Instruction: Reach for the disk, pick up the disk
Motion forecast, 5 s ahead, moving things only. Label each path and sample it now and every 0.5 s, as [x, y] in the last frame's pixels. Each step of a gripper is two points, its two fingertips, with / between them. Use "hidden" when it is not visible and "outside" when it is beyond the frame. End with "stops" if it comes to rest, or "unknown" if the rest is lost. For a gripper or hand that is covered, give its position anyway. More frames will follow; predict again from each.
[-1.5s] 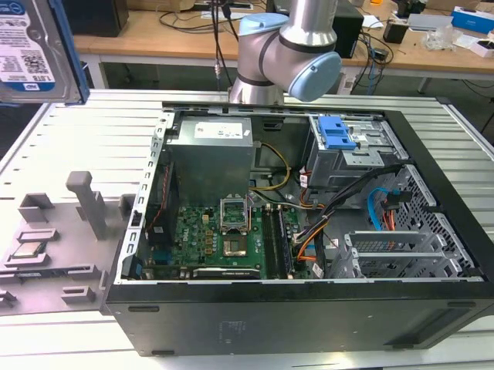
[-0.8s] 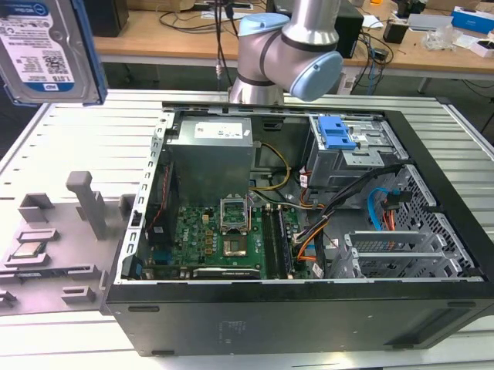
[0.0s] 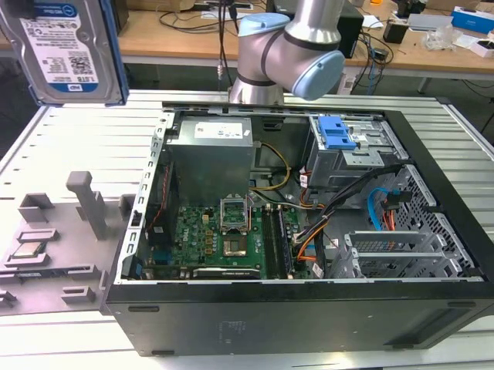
hard disk in blue caddy: [67, 45] [84, 45] [100, 45] [117, 46] [134, 46] [157, 46] [189, 47] [206, 47] [219, 48] [233, 48] [248, 48]
black two-finger gripper: [22, 17]/[31, 8] [42, 18]/[49, 9] [61, 18]/[68, 10] [80, 19]/[86, 11] [100, 20]/[105, 11] [126, 21]/[130, 12] [163, 22]/[165, 13] [182, 23]/[184, 14] [197, 24]/[198, 14] [213, 24]/[214, 15] [230, 25]/[230, 16]

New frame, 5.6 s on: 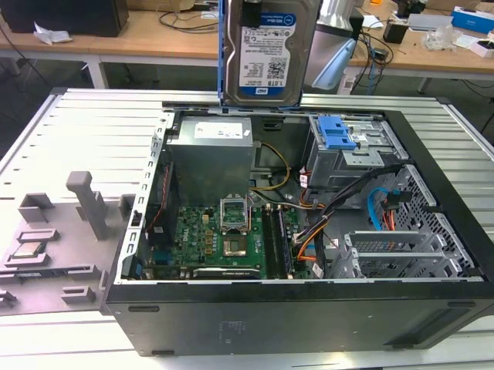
hard disk in blue caddy: [266, 49] [269, 49] [268, 52] [267, 56] [267, 63] [267, 65] [268, 66] [268, 69] [269, 72] [270, 75] [271, 78]
black two-finger gripper: [250, 25]/[249, 16] [253, 26]/[252, 17] [252, 30]/[252, 21] [251, 35]/[250, 25] [250, 47]/[249, 37] [250, 51]/[249, 41] [250, 53]/[249, 43] [250, 55]/[250, 45] [251, 59]/[250, 49] [251, 63]/[250, 52] [251, 65]/[251, 54]

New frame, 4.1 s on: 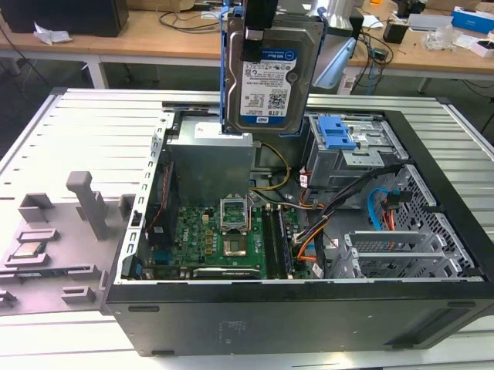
hard disk in blue caddy: [269, 73] [270, 76] [271, 78] [272, 81] [272, 84] [273, 87] [274, 90] [275, 93] [276, 96] [276, 100] [277, 103]
black two-finger gripper: [251, 60]/[250, 49] [251, 63]/[250, 52] [252, 66]/[251, 55] [252, 69]/[251, 58] [252, 72]/[252, 61] [252, 75]/[252, 64] [253, 78]/[252, 66] [254, 82]/[253, 69] [255, 86]/[253, 73] [255, 90]/[254, 77] [255, 94]/[254, 80]

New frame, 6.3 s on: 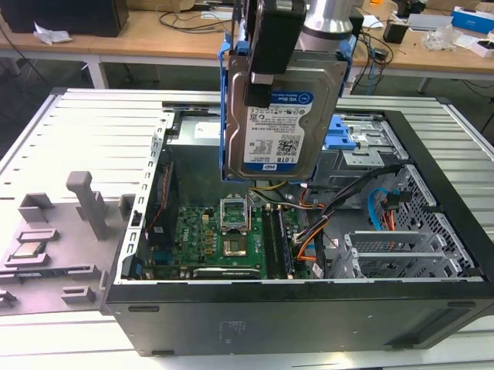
hard disk in blue caddy: [279, 113] [282, 124] [284, 134] [287, 146] [290, 155] [292, 163] [296, 177] [299, 192] [302, 195] [314, 196] [340, 196]
black two-finger gripper: [257, 105]/[255, 90] [259, 116]/[257, 100] [260, 127]/[258, 110] [262, 140]/[260, 122] [263, 150]/[261, 130] [264, 159]/[262, 138] [266, 174]/[264, 151] [269, 190]/[266, 166] [271, 195]/[268, 170] [284, 196]/[281, 170] [314, 195]/[309, 170]

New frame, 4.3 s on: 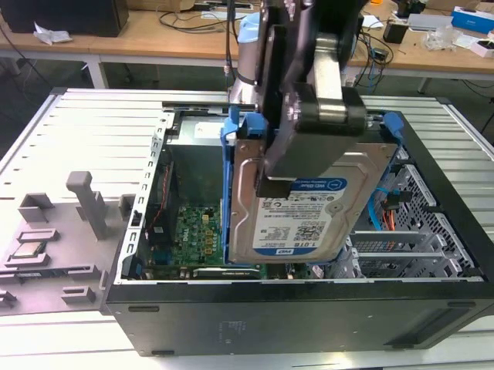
hard disk in blue caddy: [304, 196] [330, 196] [357, 195] [383, 192] [405, 188] [421, 184] [436, 180] [447, 177] [454, 177] [457, 179] [459, 183]
black two-finger gripper: [272, 196]/[269, 170] [302, 195]/[297, 170] [334, 195]/[327, 170] [365, 192]/[356, 167] [391, 187]/[381, 163] [413, 183]/[401, 160] [431, 178]/[418, 156] [444, 176]/[431, 154] [452, 176]/[439, 154] [455, 178]/[442, 157] [457, 182]/[444, 160]

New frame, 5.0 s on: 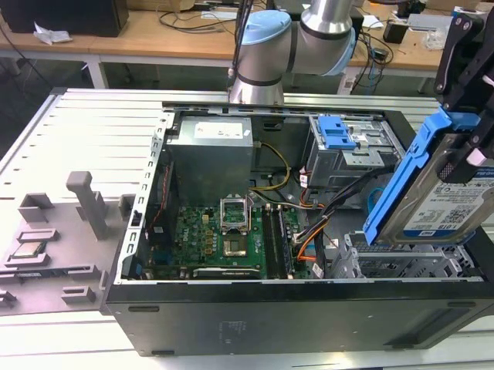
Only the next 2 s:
hard disk in blue caddy: [459, 183] [454, 185] [448, 186] [443, 188] [438, 190]
black two-finger gripper: [457, 182]/[444, 160] [452, 184]/[439, 163] [446, 186]/[434, 165] [441, 187]/[430, 168] [437, 189]/[426, 170]

